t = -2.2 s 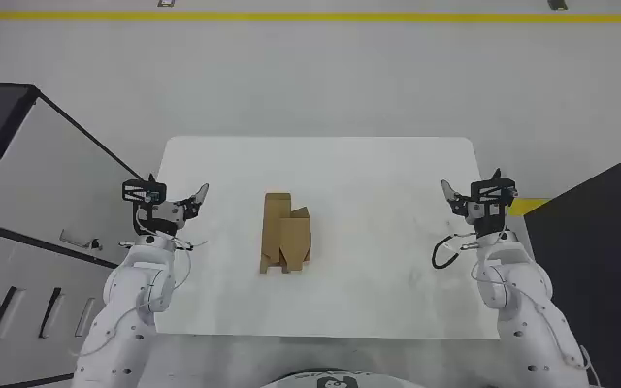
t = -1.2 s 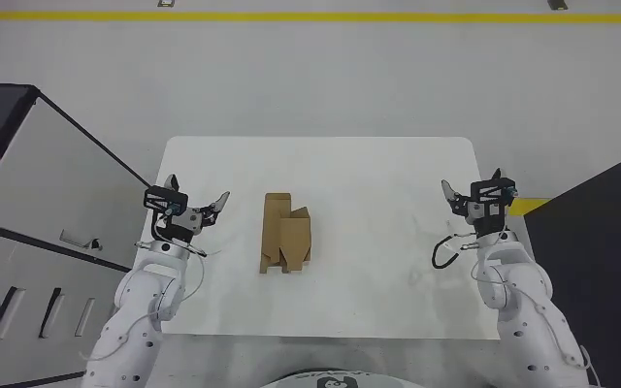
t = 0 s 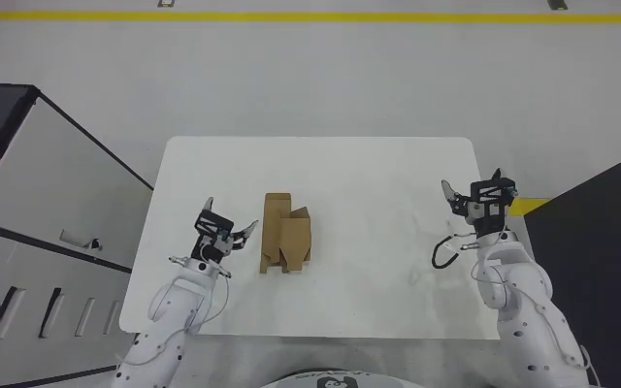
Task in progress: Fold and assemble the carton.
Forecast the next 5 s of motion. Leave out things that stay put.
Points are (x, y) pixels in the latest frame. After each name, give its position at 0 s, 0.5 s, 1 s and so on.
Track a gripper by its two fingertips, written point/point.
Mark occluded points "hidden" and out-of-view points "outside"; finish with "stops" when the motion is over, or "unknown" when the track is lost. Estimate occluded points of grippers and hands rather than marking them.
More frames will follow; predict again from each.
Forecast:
robot's left gripper: (206, 198)/(259, 223) (222, 206)/(268, 238) (229, 214)/(271, 250) (246, 230)/(281, 272) (259, 235)/(285, 278) (262, 234)/(284, 272) (281, 245)/(287, 276) (297, 254)/(297, 268) (300, 255)/(298, 268) (300, 255)/(299, 258) (299, 252)/(299, 252)

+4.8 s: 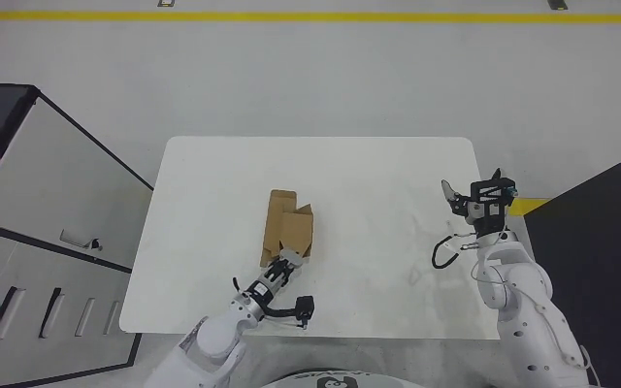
brown cardboard carton: (287, 230) (289, 234) (292, 233) (295, 240) (301, 243) (307, 247) (313, 251) (317, 255) (316, 252) (316, 254) (317, 258)
robot's left gripper: (297, 252)/(297, 253) (295, 243)/(295, 243) (296, 239)/(295, 239) (287, 249)/(287, 249) (289, 253)/(289, 253) (292, 258)/(292, 258) (300, 268)/(300, 268) (304, 271)/(304, 271) (302, 267)/(302, 267) (301, 267)/(301, 268) (300, 275)/(300, 275)
robot's right gripper: (437, 183)/(501, 173) (437, 183)/(500, 173) (432, 186)/(494, 174) (405, 211)/(445, 177) (395, 225)/(417, 190) (394, 220)/(401, 197) (388, 215)/(372, 221) (385, 220)/(362, 233) (379, 226)/(354, 241) (371, 230)/(350, 244) (359, 237)/(345, 248)

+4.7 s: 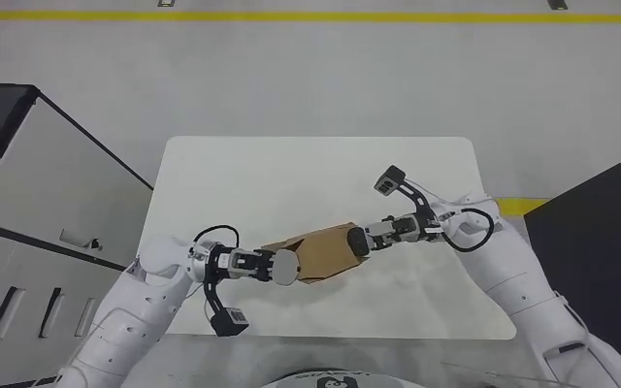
brown cardboard carton: (316, 254) (318, 260) (318, 257) (322, 254) (329, 251) (332, 244) (336, 233) (338, 220) (337, 214) stops
robot's left gripper: (300, 269)/(301, 269) (301, 276)/(301, 276) (301, 273)/(301, 273) (304, 269)/(304, 269) (307, 269)/(307, 269) (308, 267)/(310, 270) (275, 242)/(296, 257) (279, 236)/(298, 252) (300, 233)/(302, 235) (305, 225)/(305, 225) (305, 224)/(305, 224)
robot's right gripper: (369, 231)/(349, 246) (353, 242)/(344, 250) (347, 246)/(343, 251) (344, 248)/(340, 251) (339, 249)/(339, 249) (339, 247)/(339, 247) (347, 230)/(347, 230) (345, 217)/(345, 217) (343, 212)/(343, 213) stops

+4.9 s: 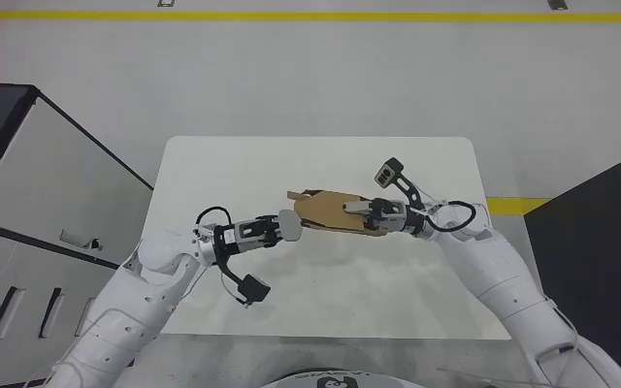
brown cardboard carton: (338, 212) (338, 216) (340, 214) (338, 214) (338, 216) (338, 218) (338, 224) (339, 227) (340, 233) stops
robot's left gripper: (304, 223)/(304, 223) (307, 226)/(307, 226) (311, 235)/(311, 235) (322, 251)/(322, 252) (334, 257)/(334, 257) (333, 251)/(333, 251) (322, 243)/(322, 243) (320, 244)/(320, 244) (317, 243)/(317, 243) (332, 253)/(332, 253) (316, 239)/(316, 239)
robot's right gripper: (342, 210)/(342, 211) (341, 211)/(341, 212) (342, 207)/(342, 208) (343, 207)/(342, 208) (339, 211)/(339, 212) (341, 214)/(341, 214) (347, 221)/(347, 222) (347, 222)/(347, 222) (345, 229)/(345, 230) (338, 236)/(338, 237) (349, 232)/(349, 232)

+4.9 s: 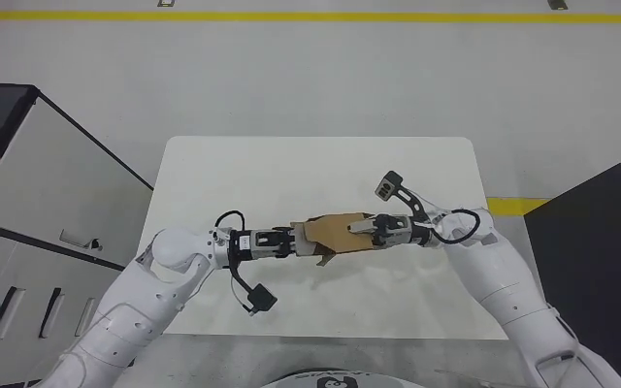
brown cardboard carton: (342, 235) (341, 243) (341, 250) (342, 258) (345, 264) (351, 250) (351, 245) (347, 240) (347, 240) (351, 229) (350, 230)
robot's left gripper: (318, 240)/(318, 240) (315, 236)/(315, 236) (319, 237)/(319, 238) (325, 238)/(325, 238) (327, 237)/(327, 237) (307, 218)/(307, 218) (299, 217)/(299, 217) (275, 214)/(275, 214) (270, 193)/(270, 193) (284, 200)/(285, 201) (285, 201)/(285, 202)
robot's right gripper: (347, 231)/(347, 232) (350, 244)/(350, 244) (349, 254)/(348, 254) (348, 260)/(348, 260) (347, 265)/(347, 265) (357, 251)/(356, 251) (360, 244)/(360, 245) (360, 240)/(360, 240) (360, 239)/(359, 239) (366, 230)/(366, 230) (365, 230)/(365, 230)

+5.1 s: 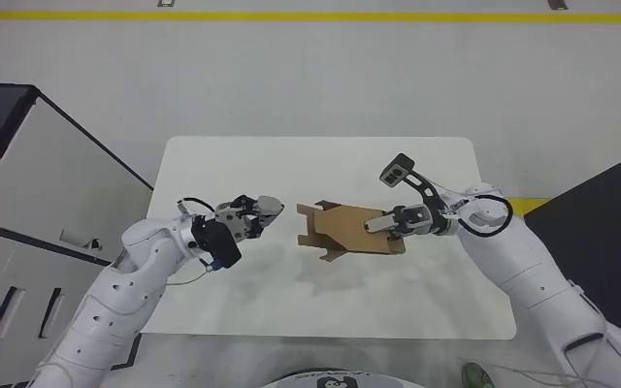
robot's left gripper: (284, 204)/(284, 205) (281, 219)/(281, 220) (288, 224)/(288, 224) (293, 223)/(293, 224) (294, 223)/(294, 224) (302, 230)/(302, 230) (308, 234)/(308, 235) (312, 237)/(312, 238) (307, 229)/(307, 230) (305, 235)/(305, 235) (313, 239)/(313, 240)
robot's right gripper: (363, 231)/(363, 231) (358, 228)/(357, 229) (352, 231)/(352, 232) (350, 231)/(350, 231) (351, 229)/(351, 229) (347, 229)/(347, 230) (342, 227)/(342, 228) (335, 228)/(335, 229) (339, 229)/(338, 229) stops

